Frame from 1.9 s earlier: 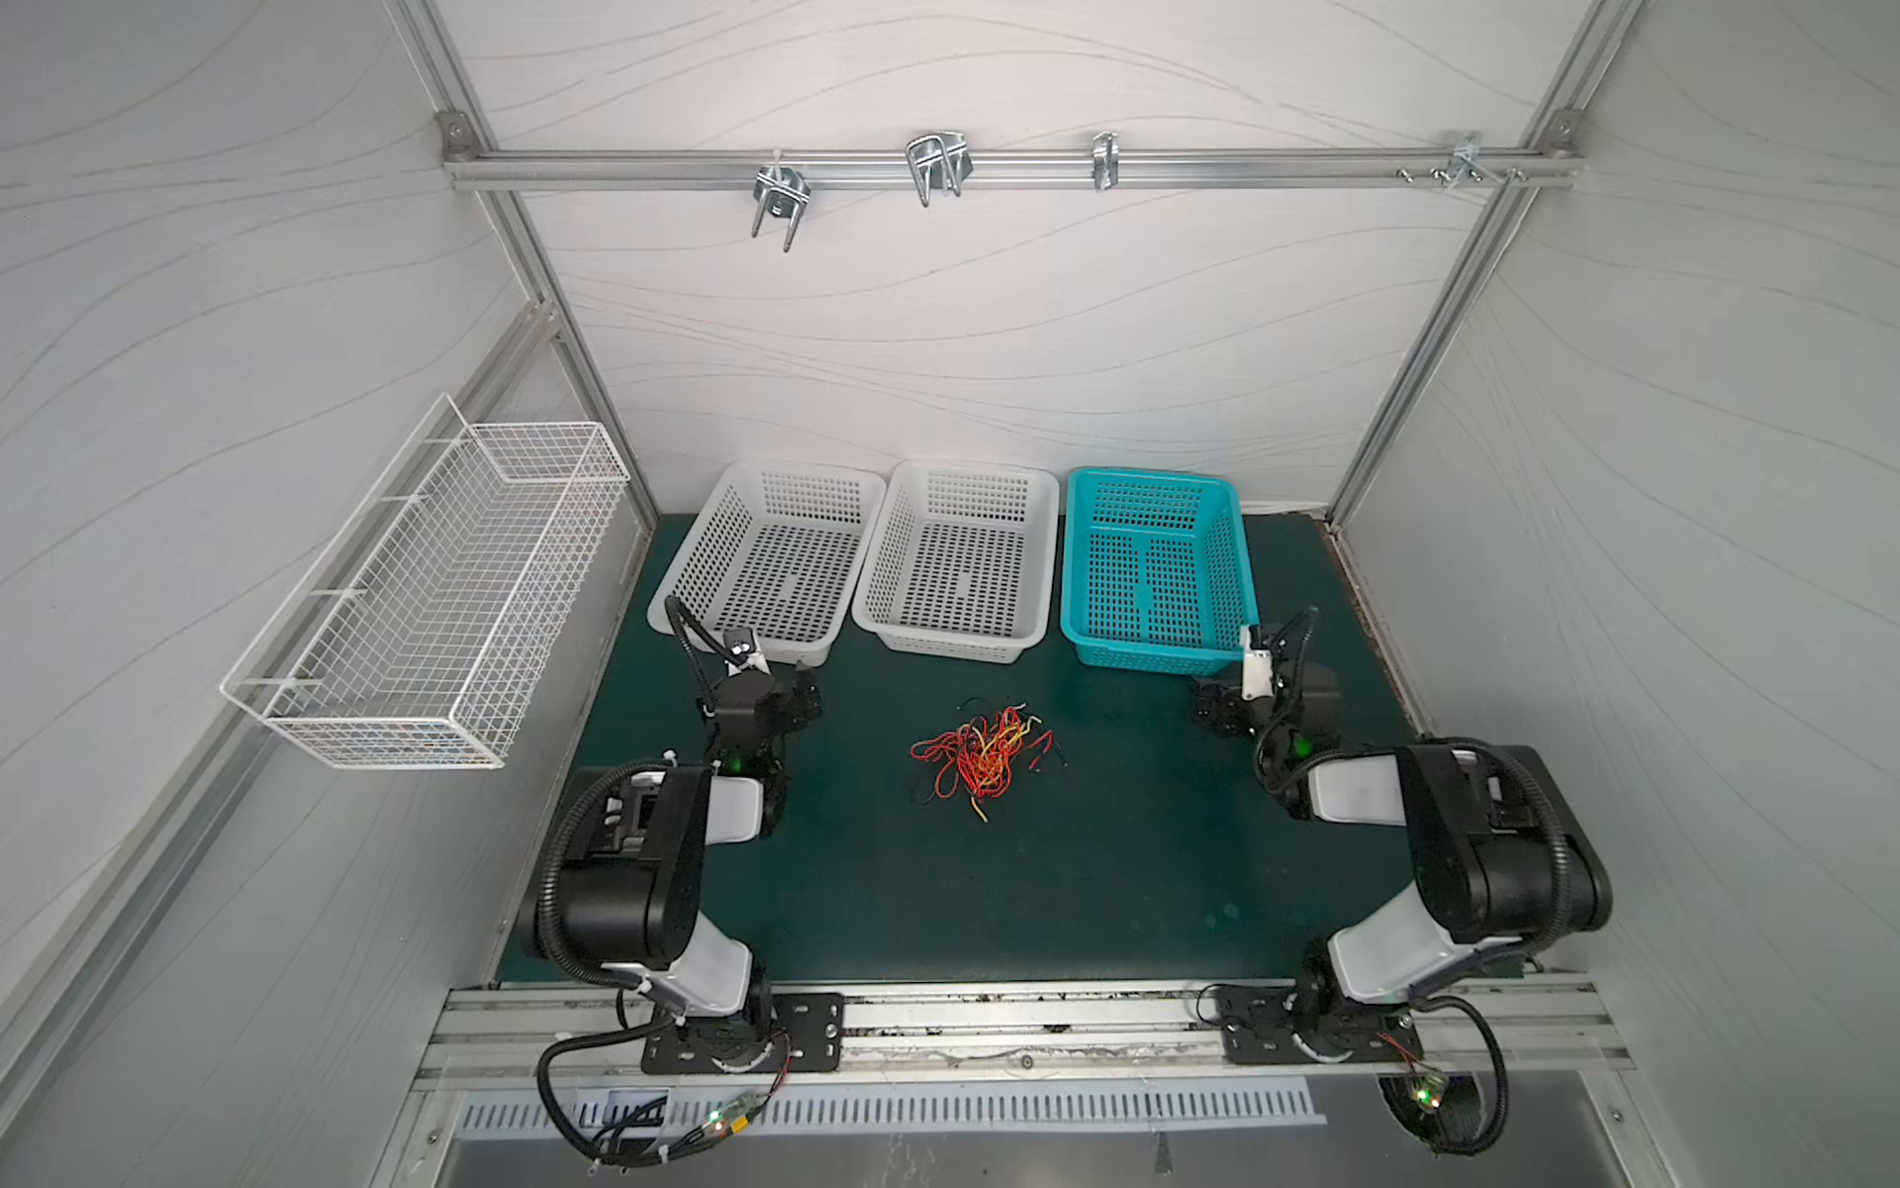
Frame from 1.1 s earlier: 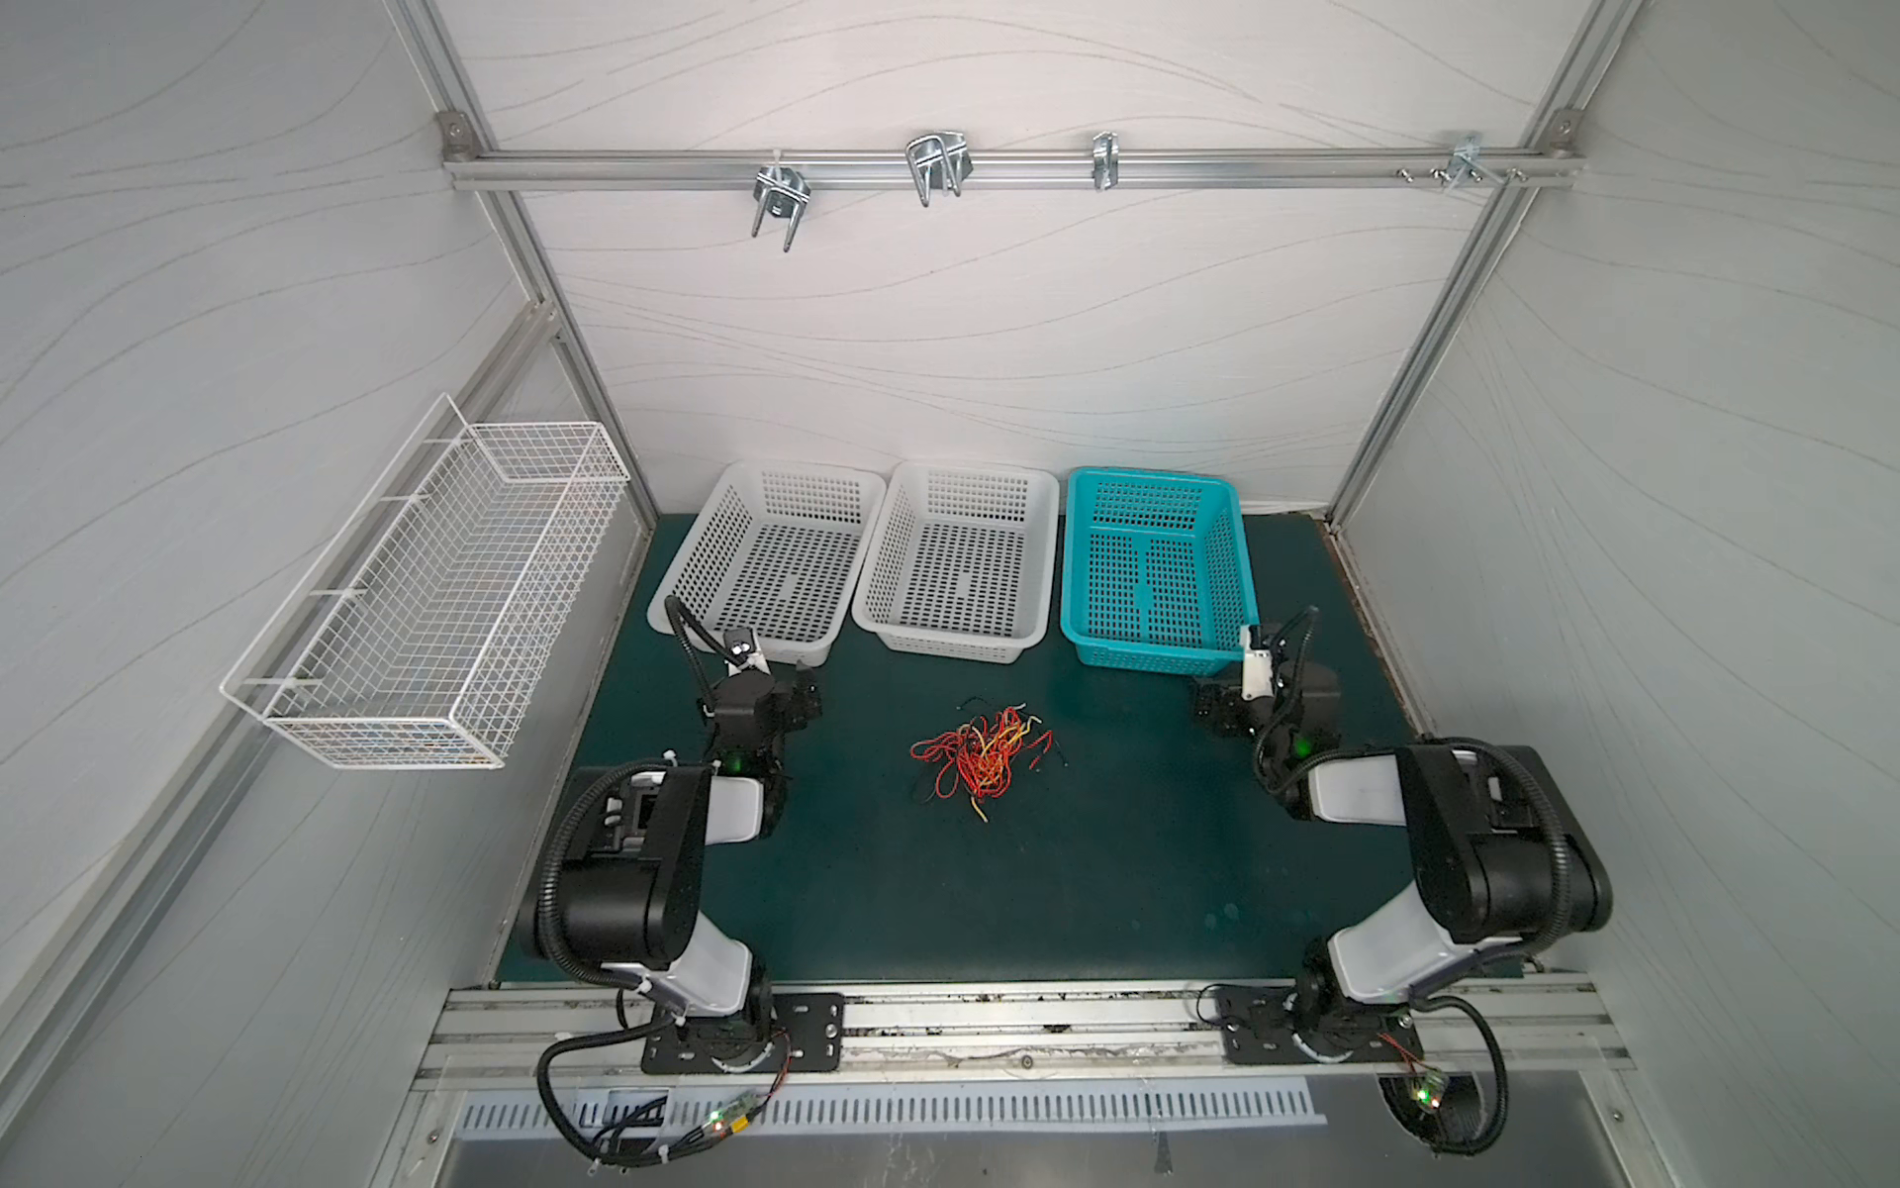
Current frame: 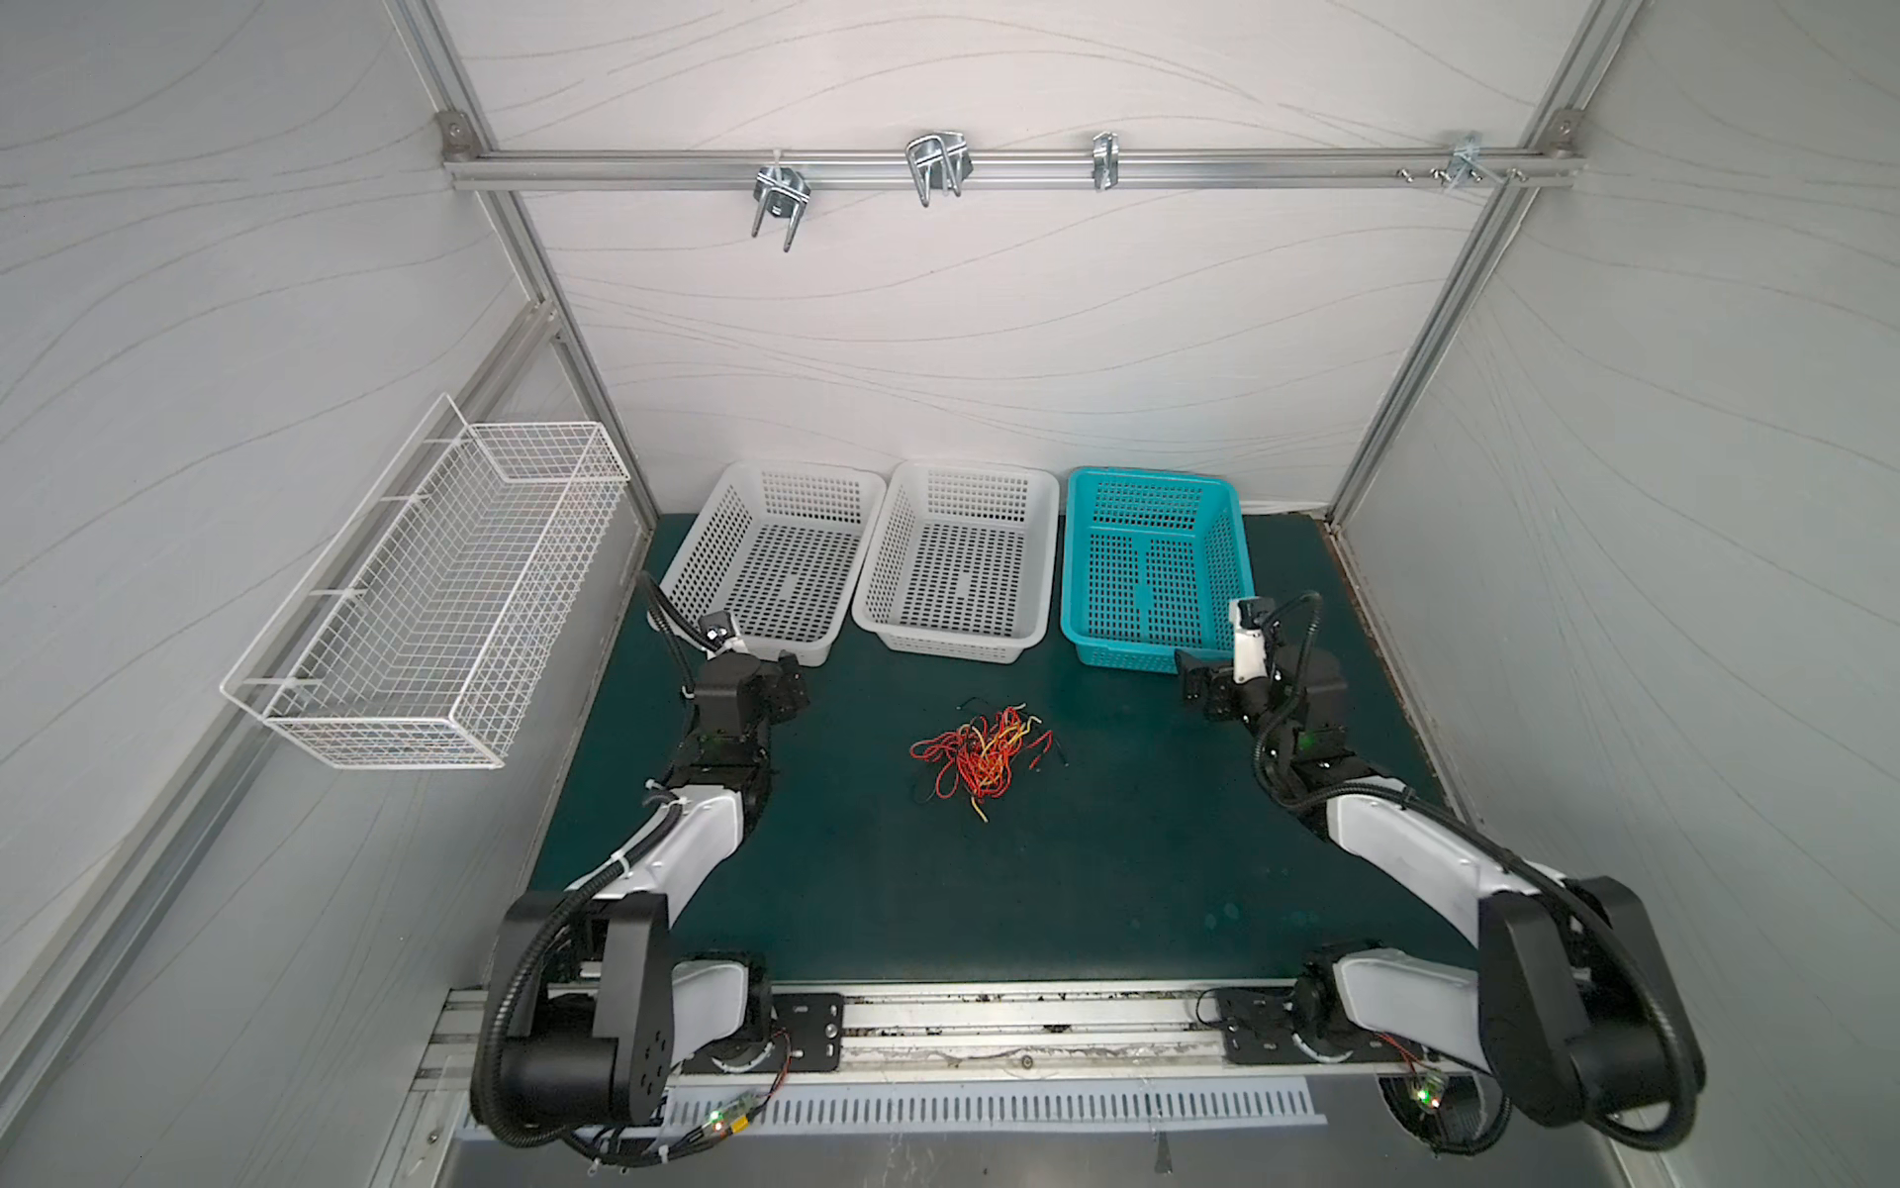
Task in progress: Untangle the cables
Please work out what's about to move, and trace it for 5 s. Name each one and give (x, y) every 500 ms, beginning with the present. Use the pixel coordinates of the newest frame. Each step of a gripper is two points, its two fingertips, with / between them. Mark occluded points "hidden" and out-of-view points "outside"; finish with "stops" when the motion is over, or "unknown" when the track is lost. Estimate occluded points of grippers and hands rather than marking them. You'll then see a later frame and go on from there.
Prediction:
left gripper: (793, 662)/(802, 695) (848, 700)/(857, 742) (902, 744)/(914, 783) (911, 765)/(926, 804) (885, 766)/(900, 813) (873, 766)/(888, 817) (893, 766)/(907, 811) (931, 753)/(946, 793) (937, 740)/(952, 776) (935, 739)/(945, 761) (935, 742)/(941, 758)
right gripper: (1179, 659)/(1184, 701) (1100, 693)/(1112, 735) (1010, 716)/(1028, 756) (951, 734)/(979, 773) (929, 753)/(962, 792) (927, 762)/(958, 797) (943, 763)/(963, 786) (963, 718)/(974, 733) (957, 707)/(966, 720) (964, 696)/(973, 711) (970, 689)/(988, 715)

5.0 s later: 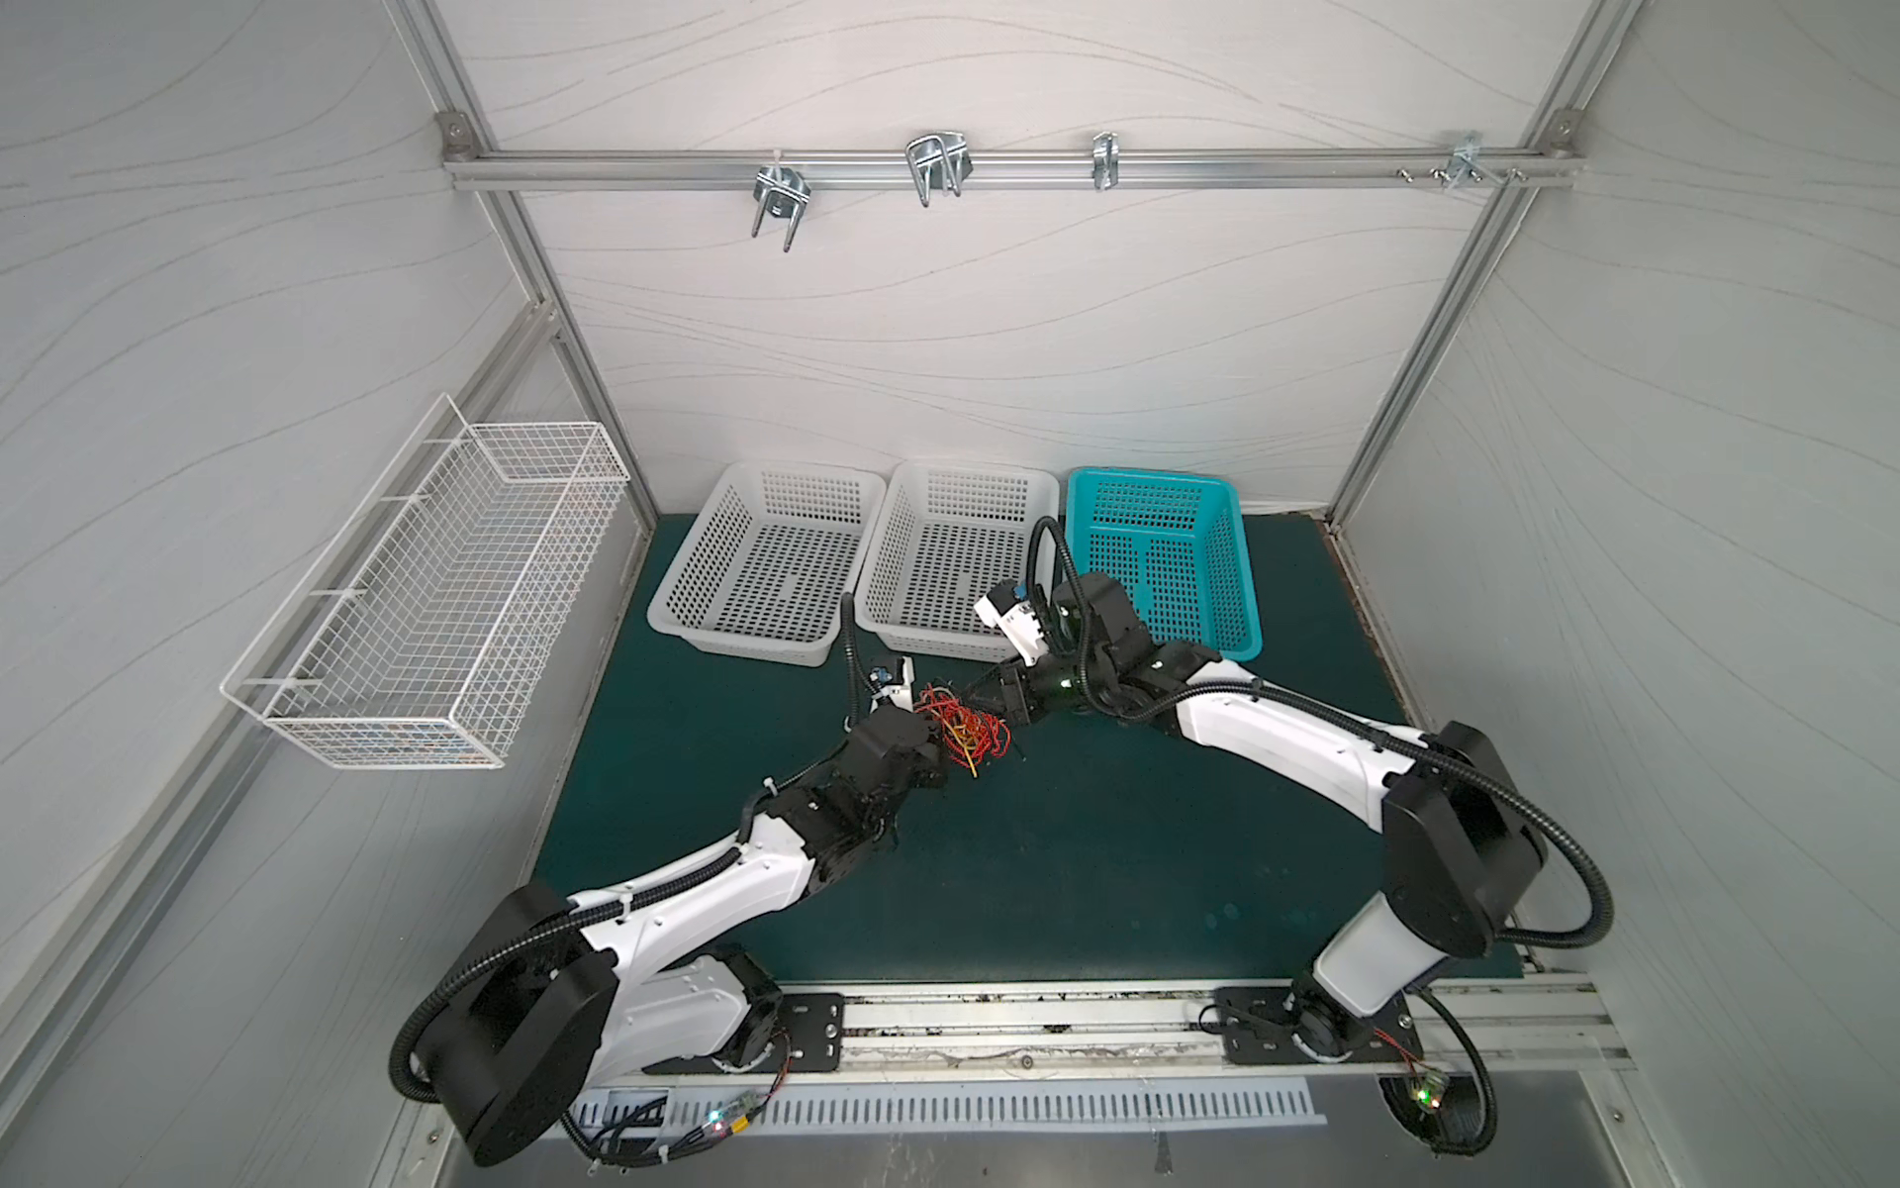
black cable: (989, 725) (971, 725) (980, 731) (978, 733) (971, 718) (992, 704) (1064, 645) (1194, 608) (1211, 580) (1164, 507) (1161, 545)
black cable: (962, 728) (944, 731) (953, 737) (951, 741) (938, 733) (940, 722) (928, 715) (902, 721) (897, 727) (914, 730) (934, 742)
red cable: (962, 728) (944, 731) (956, 737) (951, 743) (940, 734) (941, 720) (924, 721) (898, 728) (894, 731) (908, 732) (929, 757)
red cable: (971, 731) (953, 734) (965, 740) (960, 746) (947, 735) (952, 720) (940, 719) (909, 727) (903, 731) (918, 732) (940, 760)
yellow cable: (962, 734) (941, 737) (953, 745) (948, 750) (933, 740) (929, 723) (920, 717) (898, 718) (894, 719) (912, 721) (955, 757)
yellow cable: (965, 731) (947, 734) (959, 742) (955, 747) (939, 735) (938, 720) (934, 712) (906, 712) (900, 713) (918, 716) (962, 754)
left gripper: (935, 742)/(941, 757) (920, 740)/(926, 751) (929, 742)/(935, 754) (927, 747)/(933, 759) (914, 742)/(920, 754) (903, 737)/(909, 749) (881, 732)/(887, 744) (863, 737)/(869, 748) (856, 743)/(862, 755) (864, 742)/(870, 755) (884, 755)/(893, 779)
right gripper: (971, 689)/(989, 716) (980, 656)/(1003, 683) (932, 686)/(953, 707) (932, 699)/(944, 711) (970, 678)/(977, 687) (1043, 671)/(1048, 680) (1144, 636)/(1148, 647) (1240, 590)/(1243, 602) (1249, 553)/(1252, 565) (1214, 488)/(1217, 500) (1169, 521)/(1172, 533)

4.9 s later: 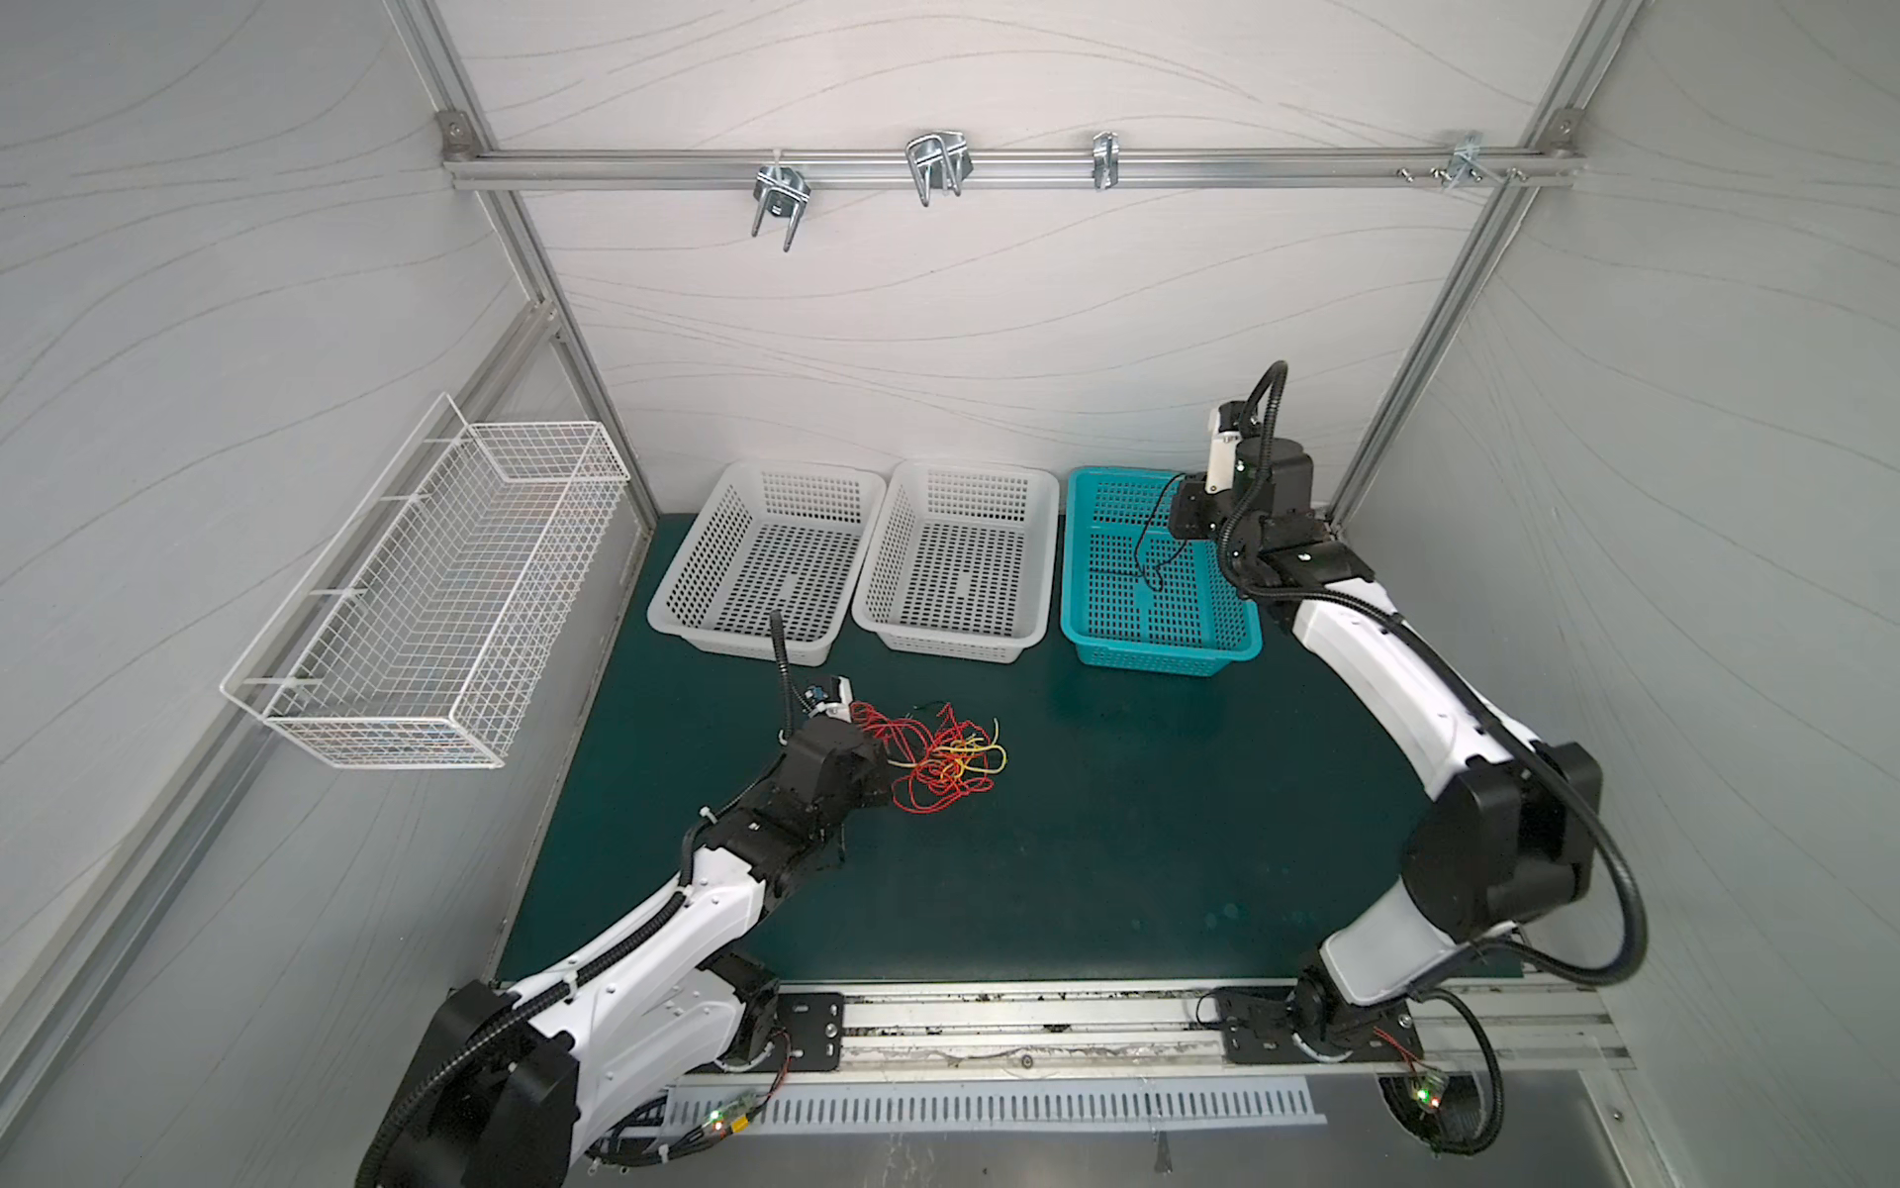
black cable: (1164, 541) (1146, 578) stops
left gripper: (882, 757)/(891, 778) (899, 742)/(908, 783) (898, 740)/(907, 784) (897, 740)/(903, 784) (897, 740)/(902, 784) (888, 740)/(894, 781) (878, 742)/(884, 783) (882, 738)/(888, 780) (900, 708)/(908, 745) (906, 696)/(914, 731) (902, 693)/(911, 731)
right gripper: (1173, 514)/(1176, 526) (1148, 568)/(1151, 583) (1138, 560)/(1144, 589) (1056, 667)/(1076, 700) (989, 719)/(1012, 748) (968, 728)/(992, 757) (956, 718)/(980, 750) (946, 720)/(970, 753) (938, 733)/(959, 763) (928, 713)/(944, 738) (926, 703)/(935, 719)

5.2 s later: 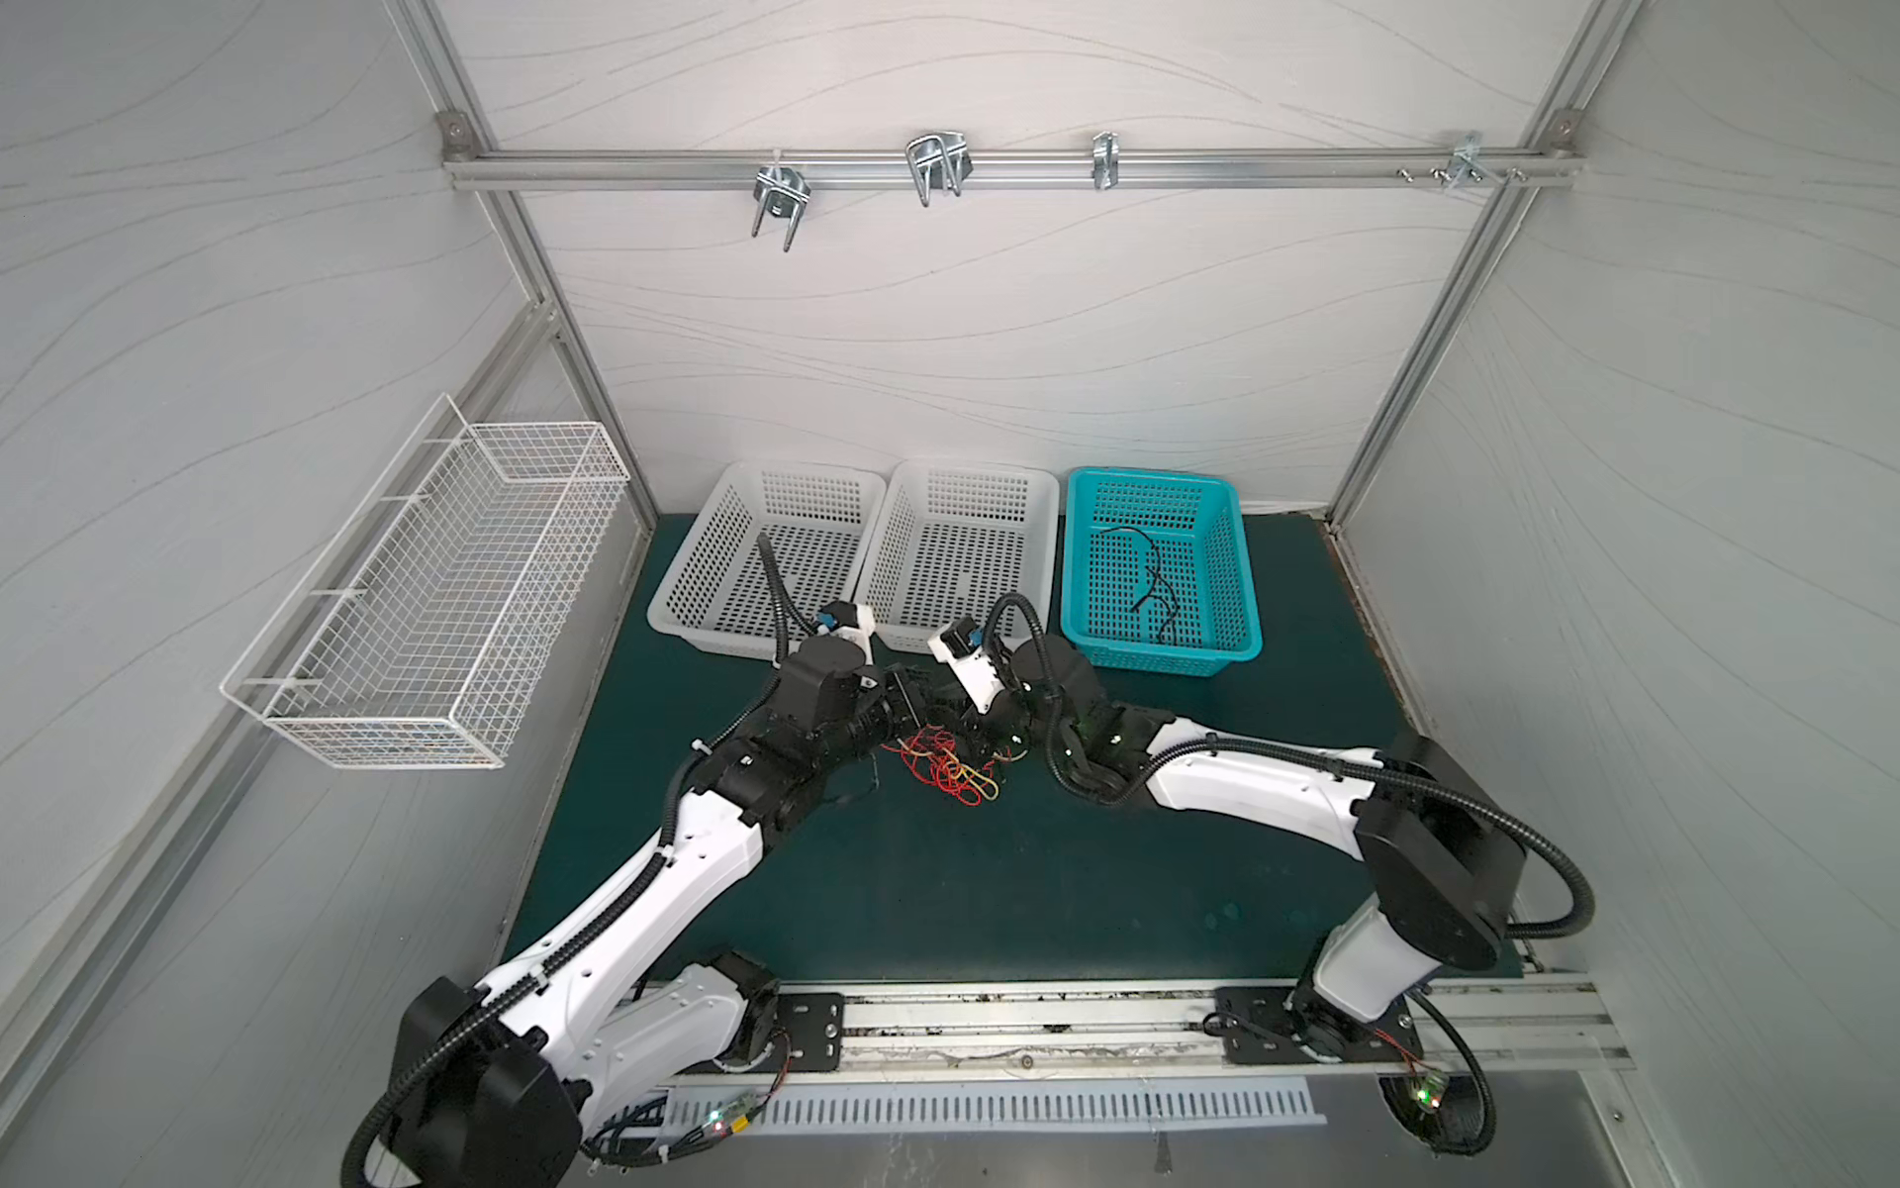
black cable: (941, 725) (956, 664) (962, 588) (1048, 501) (1145, 493) (1132, 557) (1146, 583) (1157, 588) (1172, 594) stops
left gripper: (899, 692)/(908, 731) (914, 701)/(923, 742) (906, 716)/(914, 757) (908, 718)/(917, 760) (906, 719)/(915, 760) (906, 719)/(914, 760) (903, 719)/(912, 760) (907, 719)/(916, 760) (914, 719)/(923, 760) stops
right gripper: (926, 701)/(932, 713) (958, 634)/(964, 646) (986, 541)/(992, 552) (1075, 451)/(1081, 463) (1146, 478)/(1149, 490) (1119, 572)/(1122, 584) (1139, 590)/(1142, 610) (1119, 597)/(1128, 631) (1075, 622)/(1092, 658) (1015, 663)/(1036, 698) (989, 676)/(1010, 712)

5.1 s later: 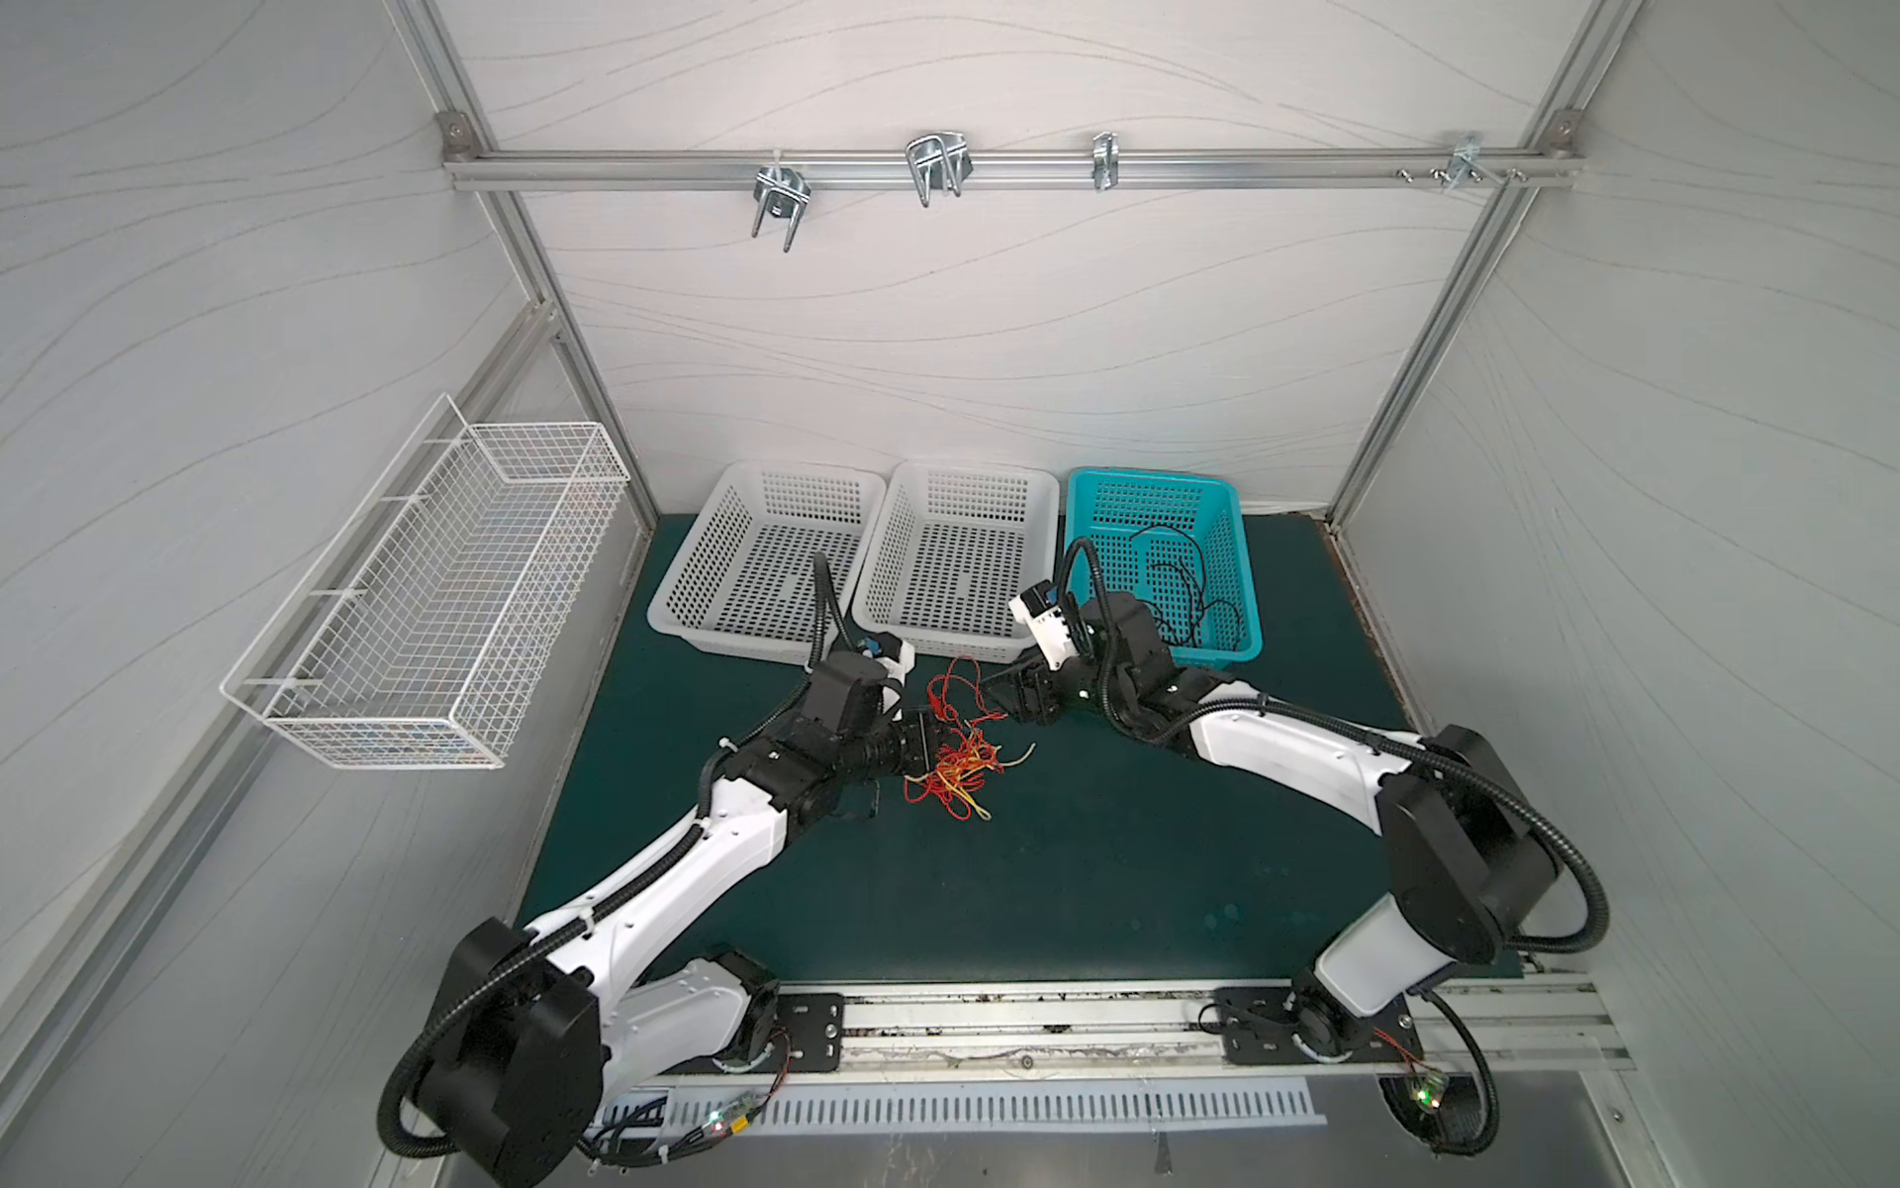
red cable: (953, 745) (947, 734) (947, 723) (945, 714) (954, 706) (958, 716) (956, 725) (953, 734) (956, 720) (959, 679) (972, 641)
red cable: (962, 742) (959, 734) (959, 723) (959, 714) (987, 708) (994, 721) (984, 737) (971, 751) (974, 749) (976, 739) (980, 725)
yellow cable: (959, 775) (958, 757) (957, 741) (960, 729) (997, 721) (1002, 738) (985, 756) (965, 772) (965, 766) (965, 754) (965, 746)
yellow cable: (974, 766) (970, 754) (967, 738) (967, 728) (1003, 721) (1008, 738) (998, 754) (989, 769) (988, 765) (986, 751) (984, 742)
left gripper: (926, 725)/(932, 763) (938, 701)/(939, 721) (936, 693)/(936, 709) (917, 696)/(917, 709) (885, 717)/(888, 731) (879, 717)/(884, 746) (896, 709)/(901, 746) (917, 701)/(920, 742) stops
right gripper: (986, 677)/(1006, 713) (974, 686)/(995, 725) (971, 701)/(988, 731) (982, 709)/(992, 726) (1026, 707)/(1035, 725) (1029, 726)/(1043, 753) (989, 721)/(1006, 752) (941, 710)/(962, 742) (945, 706)/(956, 725) (949, 679)/(956, 693) (955, 639)/(961, 650)

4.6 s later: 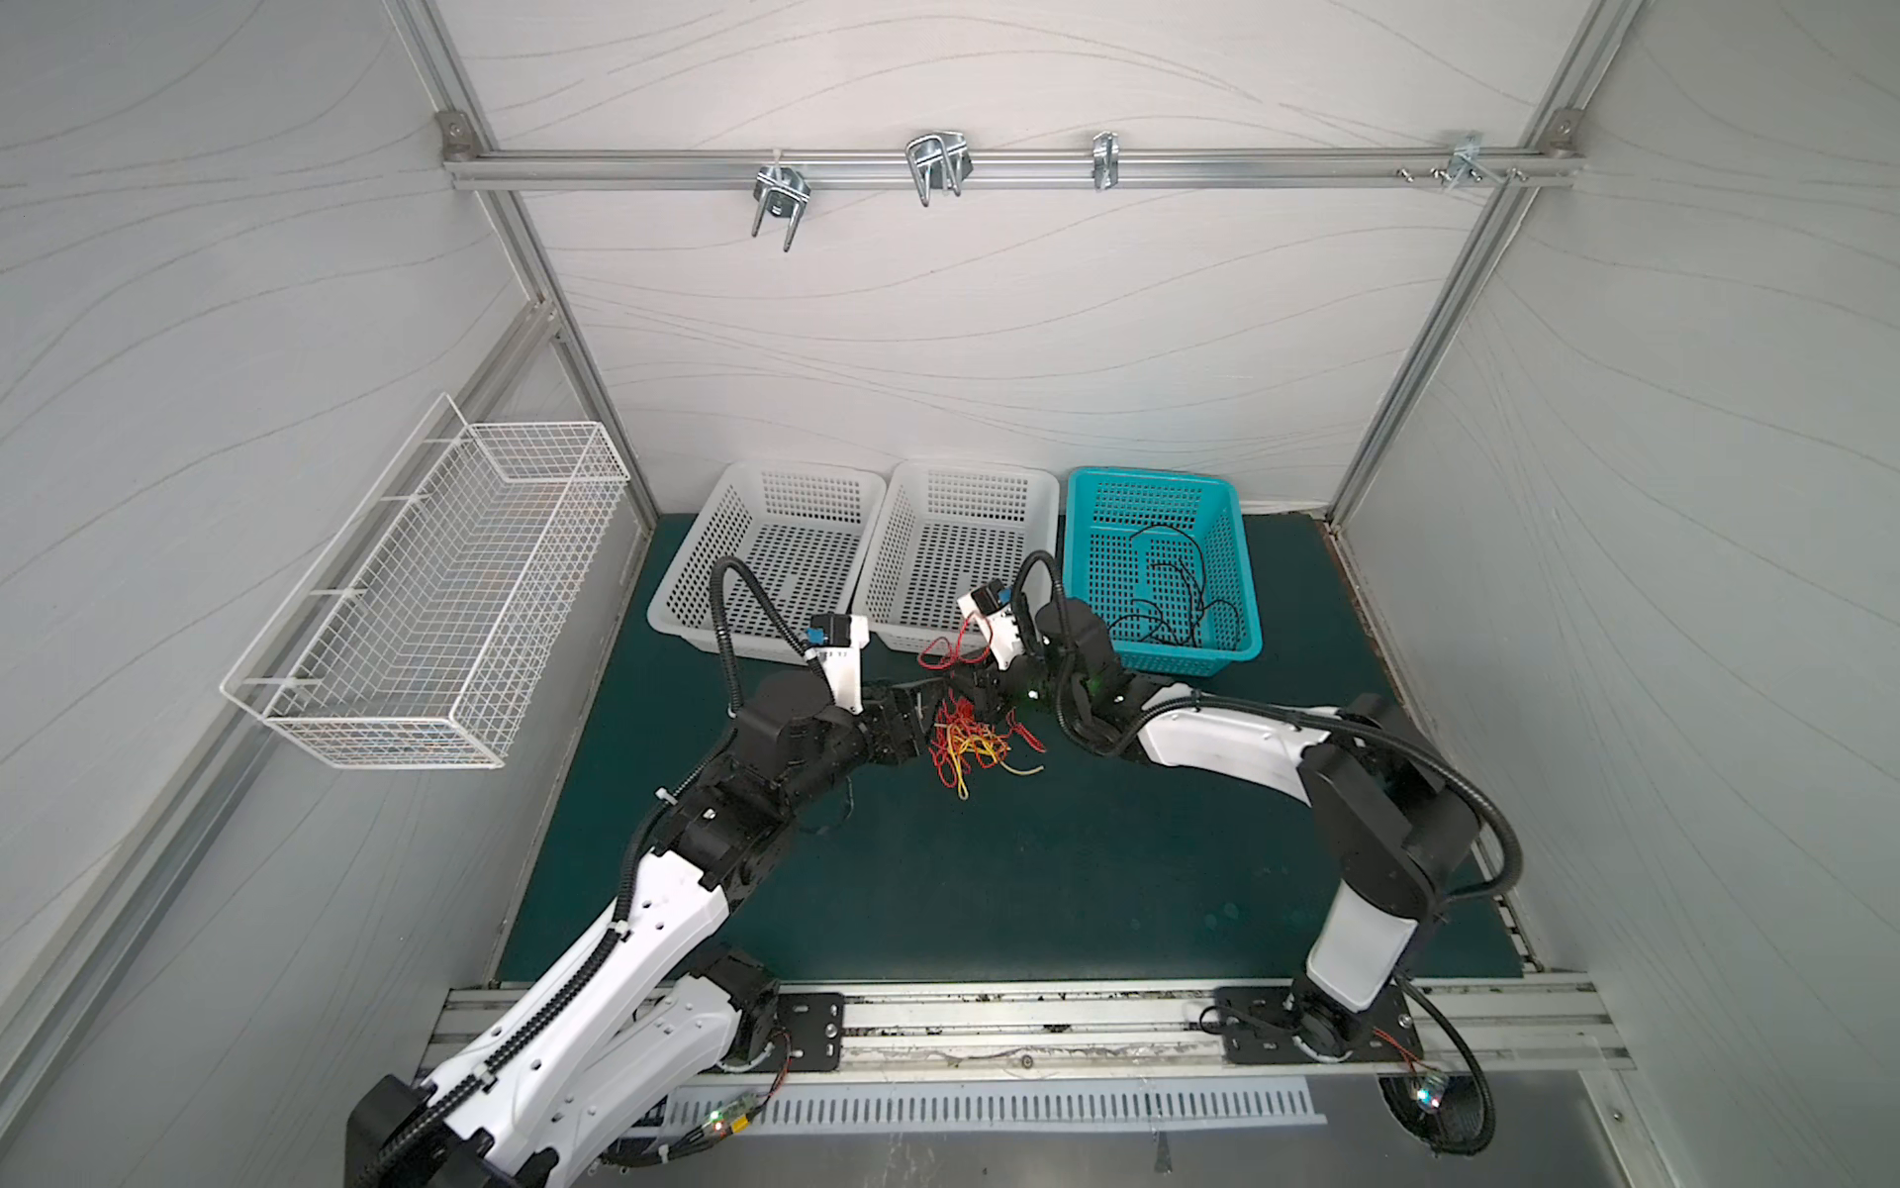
red cable: (959, 671) (976, 633) (972, 552) (974, 527) (960, 585) (929, 606) stops
red cable: (977, 737) (981, 722) (986, 714) (989, 713) (989, 713) (989, 713) (989, 713) (983, 716) (981, 718) (1006, 720) (1074, 721)
yellow cable: (986, 748) (984, 740) (985, 735) (986, 734) (986, 734) (986, 734) (986, 734) (986, 734) (982, 734) (998, 735) (1054, 736)
left gripper: (926, 701)/(929, 742) (930, 709)/(933, 751) (936, 715)/(939, 756) (931, 721)/(934, 763) (930, 726)/(933, 768) (932, 728)/(935, 769) (930, 724)/(933, 765) (941, 728)/(944, 763) (934, 735)/(937, 756) (915, 742)/(918, 753) (885, 744)/(888, 756)
right gripper: (950, 674)/(956, 686) (956, 630)/(962, 642) (954, 562)/(959, 574) (973, 563)/(979, 576) (989, 587)/(1000, 611) (982, 586)/(1003, 620) (986, 648)/(1007, 680) (986, 698)/(1003, 725) (1014, 707)/(1024, 725) (1069, 708)/(1075, 720) (1152, 700)/(1158, 712)

